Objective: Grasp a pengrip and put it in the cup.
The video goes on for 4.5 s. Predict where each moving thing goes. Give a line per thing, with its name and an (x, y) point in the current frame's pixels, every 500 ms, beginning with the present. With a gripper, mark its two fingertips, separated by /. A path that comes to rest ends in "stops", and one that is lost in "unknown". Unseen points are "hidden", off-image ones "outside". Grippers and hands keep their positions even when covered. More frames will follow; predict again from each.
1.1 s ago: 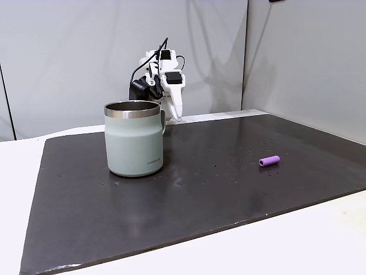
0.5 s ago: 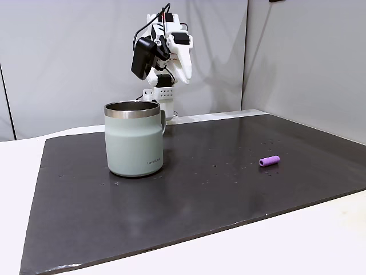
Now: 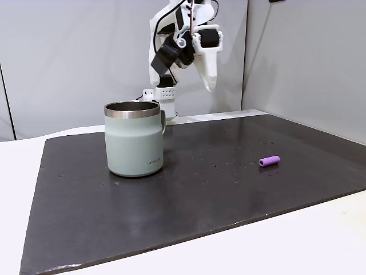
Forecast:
purple pen grip: (269, 161) (269, 161) (269, 161) (269, 161) (269, 161) (262, 151) (239, 105) (189, 76) (141, 73) (127, 86)
white robot gripper: (212, 90)/(209, 91) (226, 116)/(224, 116) (245, 135)/(241, 134) (269, 149)/(260, 148) (278, 163)/(261, 161) (263, 153)/(257, 151) (238, 106)/(235, 105) (187, 76)/(186, 76) (137, 72)/(139, 72) (122, 85)/(125, 85)

